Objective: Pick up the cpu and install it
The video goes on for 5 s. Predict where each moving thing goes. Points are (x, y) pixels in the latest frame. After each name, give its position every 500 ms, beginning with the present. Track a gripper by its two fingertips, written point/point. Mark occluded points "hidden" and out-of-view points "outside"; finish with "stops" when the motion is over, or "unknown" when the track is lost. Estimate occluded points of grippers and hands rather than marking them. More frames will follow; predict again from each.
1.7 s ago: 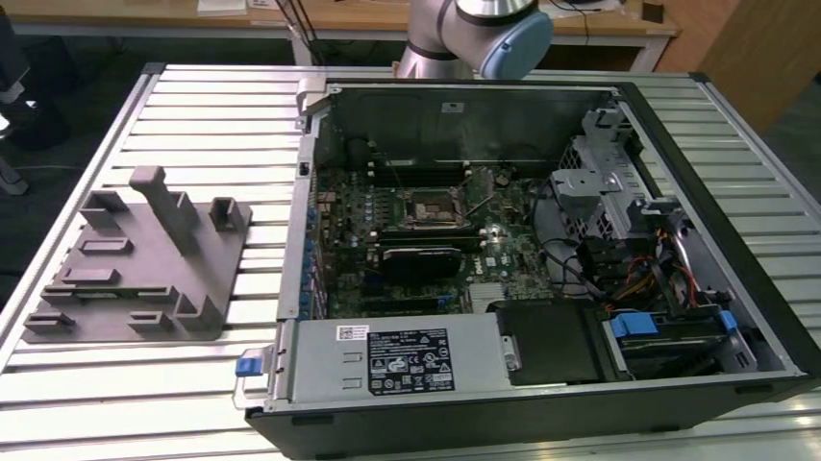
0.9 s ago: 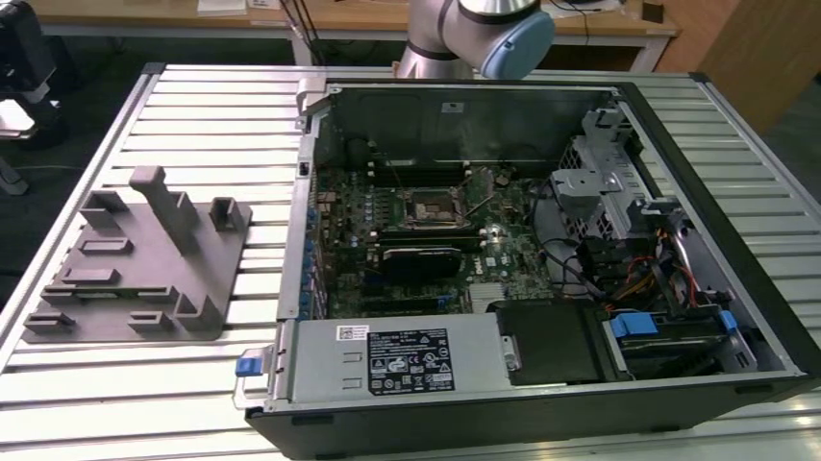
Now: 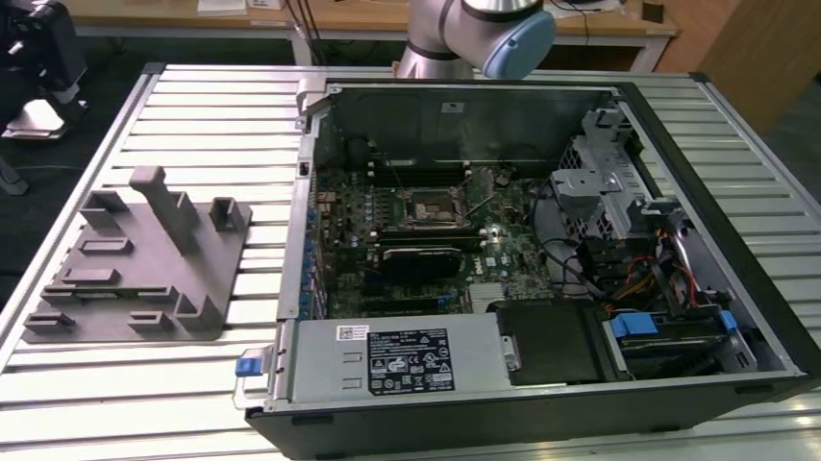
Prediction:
silver square CPU: (37, 119) (55, 119) (74, 118) (92, 118) (110, 118) (130, 117) (148, 116) (165, 115) (183, 114) (200, 114) (218, 114)
gripper: (77, 121)/(26, 120) (94, 121)/(43, 120) (111, 120)/(60, 120) (128, 120)/(78, 120) (146, 120)/(96, 119) (164, 120)/(114, 119) (181, 120)/(132, 119) (197, 119)/(148, 118) (213, 119)/(164, 118) (231, 118)/(182, 117) (248, 118)/(200, 117)

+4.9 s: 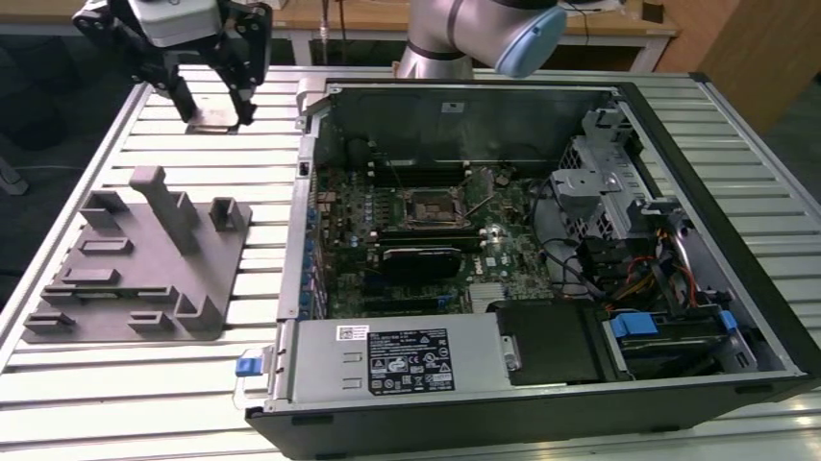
silver square CPU: (214, 114) (233, 113) (253, 113) (272, 113) (291, 112) (308, 112) (325, 112) (343, 113) (360, 113) (375, 115) (386, 121)
gripper: (245, 118)/(196, 117) (263, 117)/(215, 117) (282, 117)/(234, 116) (301, 117)/(253, 116) (319, 116)/(271, 115) (335, 116)/(288, 115) (351, 115)/(304, 114) (366, 115)/(320, 114) (384, 116)/(337, 115) (401, 119)/(356, 118) (414, 125)/(369, 124)

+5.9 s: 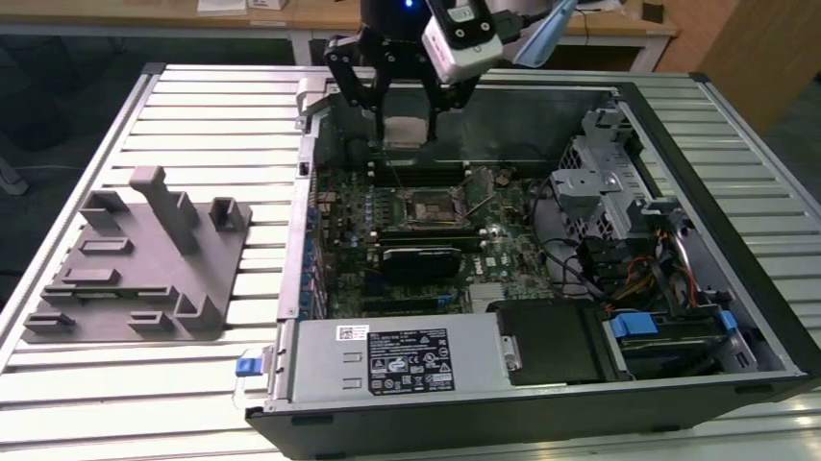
silver square CPU: (405, 132) (410, 138) (415, 143) (419, 149) (424, 154) (428, 158) (433, 163) (437, 168) (438, 170) stops
gripper: (427, 136)/(384, 135) (431, 142)/(388, 141) (435, 147)/(394, 147) (439, 152)/(399, 151) (443, 157)/(404, 156) (448, 162)/(409, 161) (452, 166)/(414, 166) (456, 170)/(418, 170) (456, 174)/(420, 173) stops

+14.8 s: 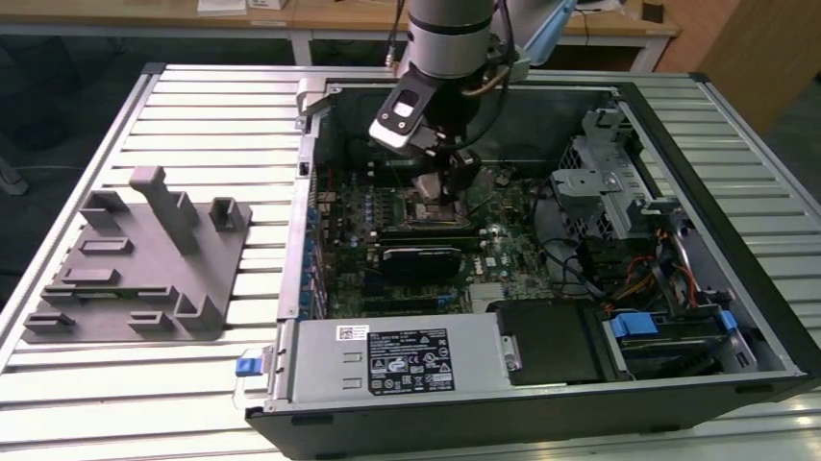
silver square CPU: (432, 184) (432, 185) (432, 186) (432, 186) (432, 188) (432, 191) (432, 193) (431, 196) stops
gripper: (445, 201)/(431, 177) (444, 202)/(433, 178) (442, 203)/(434, 178) (440, 203)/(435, 179) (439, 205)/(435, 181) (439, 208)/(435, 184) (439, 211)/(434, 186) stops

